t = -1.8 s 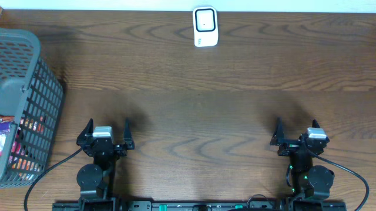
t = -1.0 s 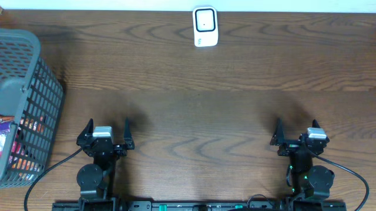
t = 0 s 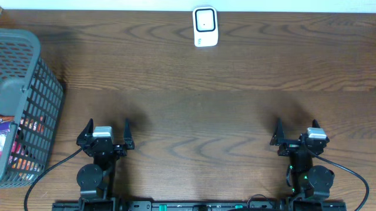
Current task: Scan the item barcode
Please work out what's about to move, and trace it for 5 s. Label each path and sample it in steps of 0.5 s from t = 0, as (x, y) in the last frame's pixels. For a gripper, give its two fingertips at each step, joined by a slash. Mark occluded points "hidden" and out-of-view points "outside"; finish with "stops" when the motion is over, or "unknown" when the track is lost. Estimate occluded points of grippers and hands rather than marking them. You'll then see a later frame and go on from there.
red and purple packet: (5, 139) (5, 139) (5, 139) (5, 139) (5, 139) (5, 139) (5, 139) (5, 139) (5, 139) (5, 139) (7, 118)
red-brown chocolate bar: (21, 123) (21, 123) (21, 123) (21, 123) (21, 123) (21, 123) (21, 123) (21, 123) (21, 123) (21, 123) (28, 116)
left gripper: (91, 118)/(127, 118) (94, 118)/(130, 119) (98, 118)/(133, 120) (139, 118)/(160, 141) (110, 115)/(145, 155) outside outside outside outside outside outside

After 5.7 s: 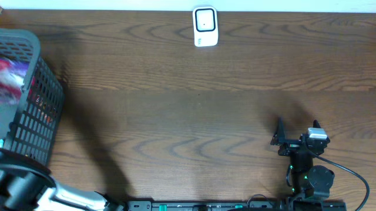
red and purple packet: (12, 81) (10, 89) (11, 94) (11, 95) (11, 95) (11, 95) hidden (185, 44) (213, 69) (238, 92) (237, 92)
left gripper: outside outside (14, 73)/(1, 87) (21, 82)/(9, 98) (21, 83)/(11, 97) (21, 84)/(13, 95) outside (183, 39)/(186, 52) (211, 59)/(210, 73) (179, 52)/(179, 72) (78, 12)/(85, 38)

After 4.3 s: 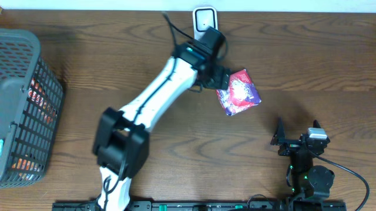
red-brown chocolate bar: (40, 101) (40, 101) (40, 101) (40, 101) (39, 106) (34, 110) (15, 87) (85, 84) (154, 81) (196, 81) (197, 84)
left gripper: (230, 73)/(227, 89) (78, 12)/(85, 38) outside (26, 88)/(15, 103) (27, 93)/(18, 106) (25, 98)/(20, 106) outside outside outside (202, 81)/(192, 82) (190, 62)/(182, 72)

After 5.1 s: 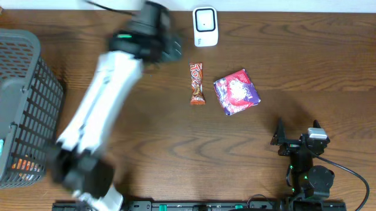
teal packet: (1, 147) hidden hidden hidden hidden hidden hidden (15, 85) (94, 23) (195, 66) (209, 87)
left gripper: (179, 42)/(178, 59) outside outside outside (5, 129)/(0, 148) (6, 134)/(0, 150) (4, 139)/(0, 148) outside (85, 18)/(88, 30) (194, 57)/(193, 67) (202, 54)/(199, 69)

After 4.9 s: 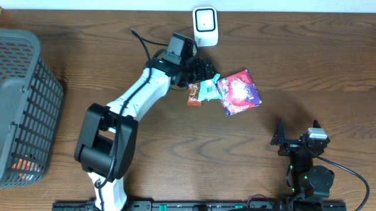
small orange and white pack: (26, 168) (26, 168) hidden hidden hidden hidden hidden (19, 139) hidden (173, 58) (182, 87)
left gripper: (212, 67)/(210, 80) (160, 5)/(155, 28) outside outside (19, 149)/(11, 168) (22, 154)/(15, 170) (21, 144)/(14, 158) (16, 130)/(11, 144) outside (178, 50)/(170, 59) (198, 76)/(182, 76)

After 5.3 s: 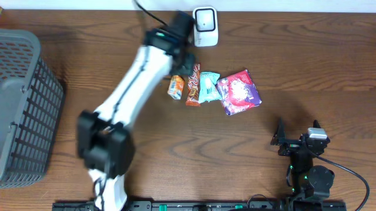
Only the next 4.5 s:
left gripper: (191, 72)/(176, 72) (155, 67)/(151, 82) (119, 63)/(126, 92) (112, 62)/(121, 94) stops
right gripper: (280, 118)/(316, 120) (280, 118)/(316, 120) (280, 118)/(316, 120) (271, 119)/(296, 121) (262, 123)/(269, 124) (261, 126)/(266, 129) (262, 129)/(267, 134) (263, 127)/(268, 134) (261, 106)/(267, 111) (259, 85)/(265, 88)

